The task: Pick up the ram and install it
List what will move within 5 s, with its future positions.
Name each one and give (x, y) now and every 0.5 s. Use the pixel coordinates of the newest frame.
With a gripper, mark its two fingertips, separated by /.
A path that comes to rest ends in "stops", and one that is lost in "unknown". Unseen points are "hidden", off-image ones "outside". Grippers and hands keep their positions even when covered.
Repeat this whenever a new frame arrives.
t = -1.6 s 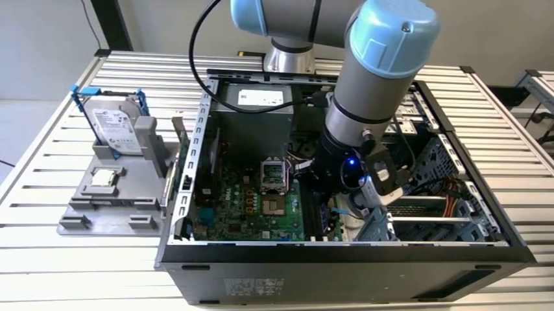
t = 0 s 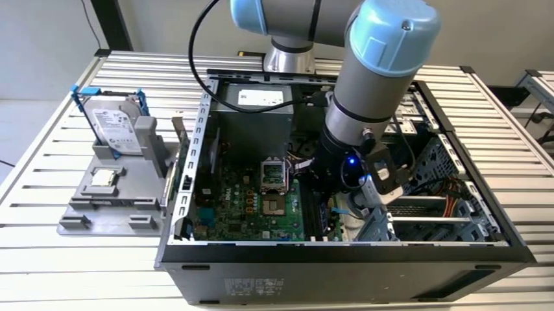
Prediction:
gripper: (322, 201)/(322, 201) (322, 201)/(322, 201) (321, 201)/(321, 201) (321, 203)/(321, 203) (321, 204)/(321, 204) (321, 204)/(321, 204) (321, 204)/(321, 204) (346, 200)/(299, 198) (350, 193)/(301, 191) (352, 187)/(302, 185) (326, 191)/(326, 191)

